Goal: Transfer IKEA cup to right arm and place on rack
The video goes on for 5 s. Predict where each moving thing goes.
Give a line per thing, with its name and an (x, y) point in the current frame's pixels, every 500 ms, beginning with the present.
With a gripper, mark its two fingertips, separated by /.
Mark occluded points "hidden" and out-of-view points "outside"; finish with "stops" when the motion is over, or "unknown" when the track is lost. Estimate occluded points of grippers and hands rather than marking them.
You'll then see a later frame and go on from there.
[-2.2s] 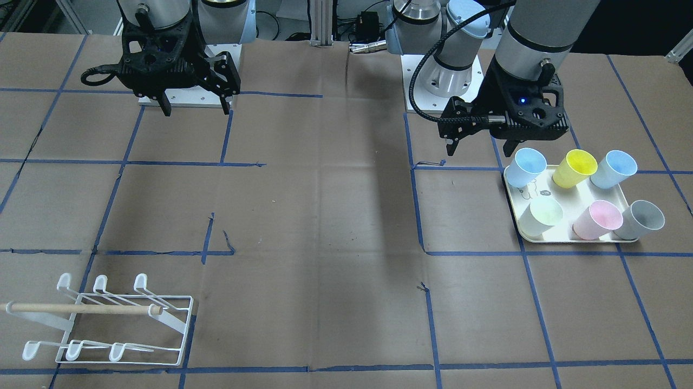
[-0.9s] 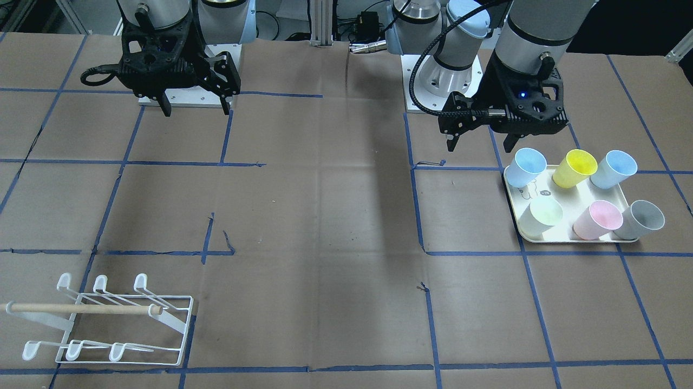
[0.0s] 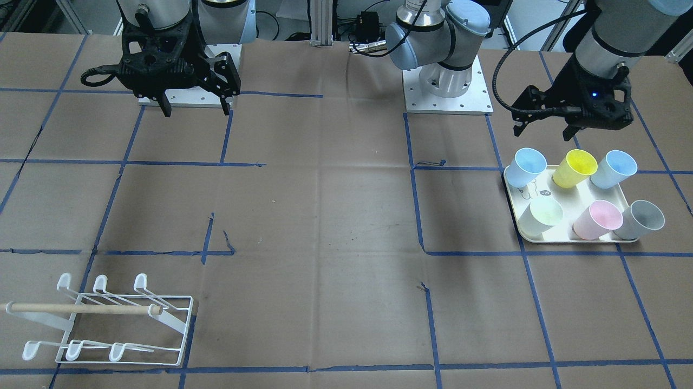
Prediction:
white plastic cup: (540, 217) (540, 217) (540, 217) (540, 217) (541, 217) (542, 218) (544, 219) (567, 216) (596, 212) (596, 222) (549, 257)
robot's left gripper: (560, 138)/(515, 133) (580, 141)/(538, 137) (571, 177)/(532, 174) (559, 202)/(522, 200) (547, 211)/(512, 209) (544, 211)/(513, 210) (534, 212)/(528, 212) (553, 211)/(552, 211) (594, 199)/(593, 198) (587, 210)/(585, 210) (537, 242)/(536, 241)
robot's right gripper: (226, 112)/(173, 114) (226, 113)/(173, 114) (226, 113)/(173, 114) (226, 113)/(173, 114) (226, 113)/(173, 114) (226, 113)/(173, 114) (226, 113)/(173, 114) (226, 113)/(173, 114) (226, 113)/(173, 115) (226, 114)/(173, 116) (224, 126)/(167, 129)

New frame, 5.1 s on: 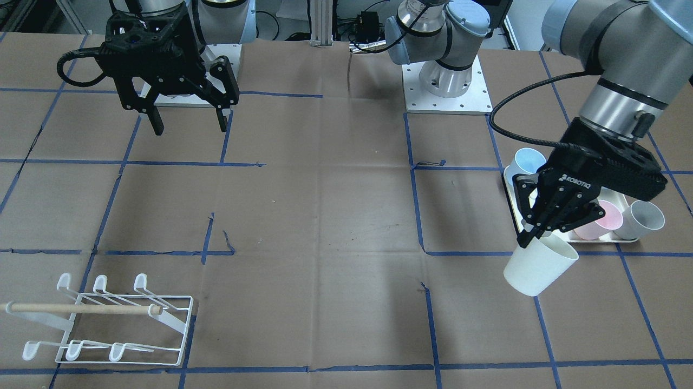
white plastic cup: (539, 265) (484, 257) (428, 249) (376, 227) (335, 204) (329, 201) (322, 198) stops
robot's left gripper: (526, 245)/(525, 244) (464, 243)/(462, 242) (387, 220)/(386, 219) (342, 195)/(341, 194) (329, 181)/(328, 180) (318, 177)/(317, 176) stops
robot's right gripper: (224, 130)/(166, 133) (263, 160)/(211, 173) (290, 160)/(256, 173) (288, 153)/(280, 165) (287, 162)/(285, 172) (292, 179)/(289, 185) (293, 195)/(294, 196) (298, 199)/(299, 199) (315, 203)/(312, 202) (320, 206)/(317, 205) (319, 207)/(316, 206)

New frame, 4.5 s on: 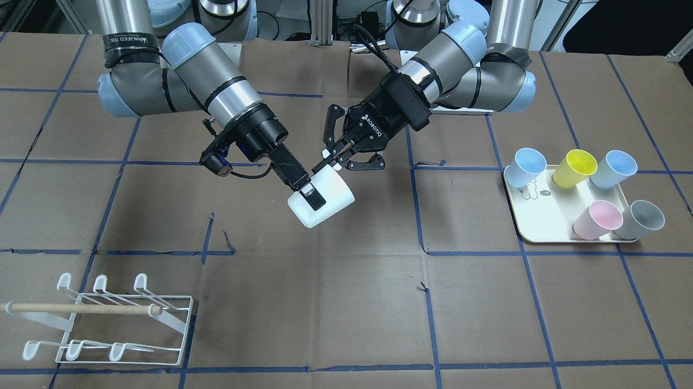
white plastic cup: (322, 198) (322, 197) (323, 197) (324, 196) (324, 196) (323, 196) (321, 197) (300, 208) (232, 244) (164, 279) (111, 312)
robot's left gripper: (315, 175)/(314, 173) (315, 174)/(314, 173) (315, 174)/(314, 173) (315, 173)/(314, 172) (316, 173)/(314, 171) (329, 180)/(306, 154) (346, 169)/(311, 128) (374, 156)/(337, 116) (405, 160)/(365, 128) (451, 163)/(407, 153) (485, 129)/(438, 128)
robot's right gripper: (320, 206)/(317, 205) (319, 207)/(316, 206) (318, 207)/(315, 206) (320, 207)/(317, 206) (321, 206)/(318, 206) (321, 206)/(318, 205) (318, 209)/(316, 208) (273, 234)/(271, 235) (239, 249)/(218, 260) (187, 282)/(145, 292) (119, 315)/(65, 320)

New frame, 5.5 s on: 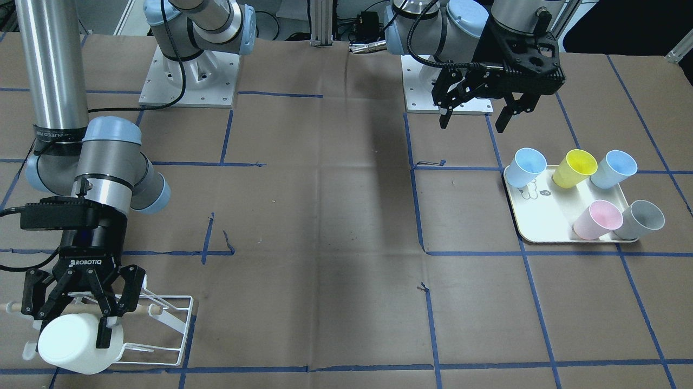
white plastic cup: (80, 344) (79, 355) (85, 360) (96, 359) (109, 358) (124, 358) stops
robot's left gripper: (496, 130)/(445, 126) (497, 131)/(446, 128) (500, 132)/(450, 132) (511, 121)/(463, 119) (536, 109)/(495, 106) (557, 116)/(518, 114) (559, 133)/(522, 132) (541, 154)/(507, 155) (531, 165)/(498, 166) (532, 163)/(501, 165) (519, 165)/(508, 166)
robot's right gripper: (98, 347)/(46, 350) (93, 365)/(43, 367) (103, 368)/(55, 371) (113, 367)/(66, 371) (122, 364)/(76, 368) (132, 360)/(73, 364) (129, 361)/(67, 366) (135, 345)/(67, 353) (189, 303)/(130, 323) (234, 255)/(196, 279) (277, 230)/(261, 248)

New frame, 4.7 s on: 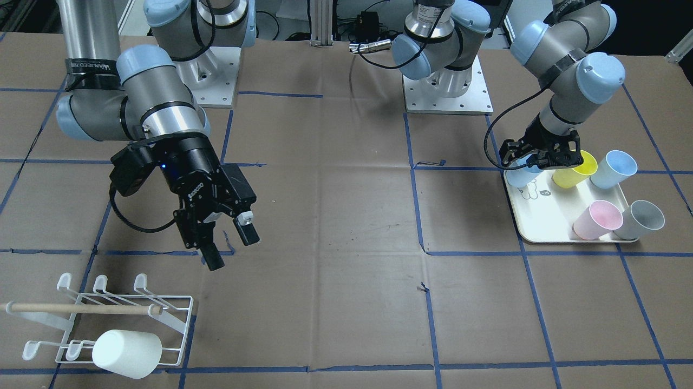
light blue plastic cup: (525, 168) (532, 168) (538, 168) (560, 178) (583, 189) (603, 202) (538, 249) (476, 240) (417, 230) (376, 211) (349, 204)
robot's left gripper: (530, 163)/(502, 165) (515, 166)/(513, 166) (526, 163)/(525, 163) (567, 140)/(566, 141) (612, 138)/(611, 138) (588, 186)/(587, 186) (523, 234)/(522, 233) (462, 238)/(461, 237) (408, 207)/(408, 206) (369, 183)/(368, 182) (338, 182)/(337, 181)
robot's right gripper: (249, 244)/(218, 268) (285, 224)/(276, 241) (297, 216)/(295, 231) (300, 216)/(297, 229) (301, 214)/(298, 227) stops

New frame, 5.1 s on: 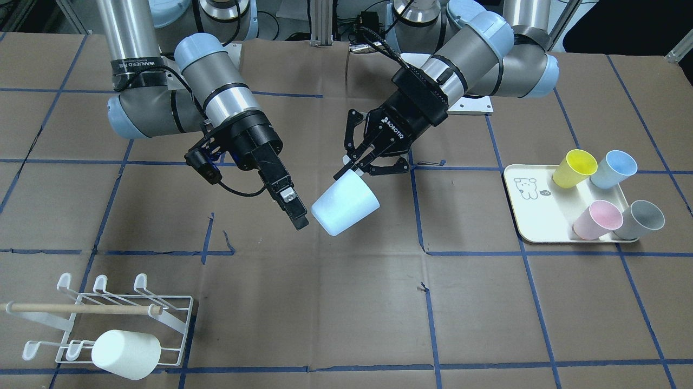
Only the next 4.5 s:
light blue plastic cup: (345, 203) (344, 203) (342, 203) (339, 201) (337, 199) (335, 197) (335, 196) (335, 193) (335, 191) (330, 194)
robot's left gripper: (336, 182)/(335, 181) (333, 183)/(332, 182) (333, 181)/(332, 180) (331, 179)/(330, 178) (330, 177)/(329, 176) (326, 175)/(325, 174) (325, 173)/(324, 172) (326, 173)/(324, 170) (342, 185)/(314, 154) (362, 178)/(324, 133)
robot's right gripper: (300, 216)/(304, 225) (303, 221)/(309, 226) (311, 223)/(316, 226) (324, 217)/(327, 222) (327, 217)/(330, 222) (329, 220)/(331, 224) (330, 220)/(332, 224) (333, 220)/(334, 224) (333, 220)/(334, 224) (327, 223)/(329, 227)

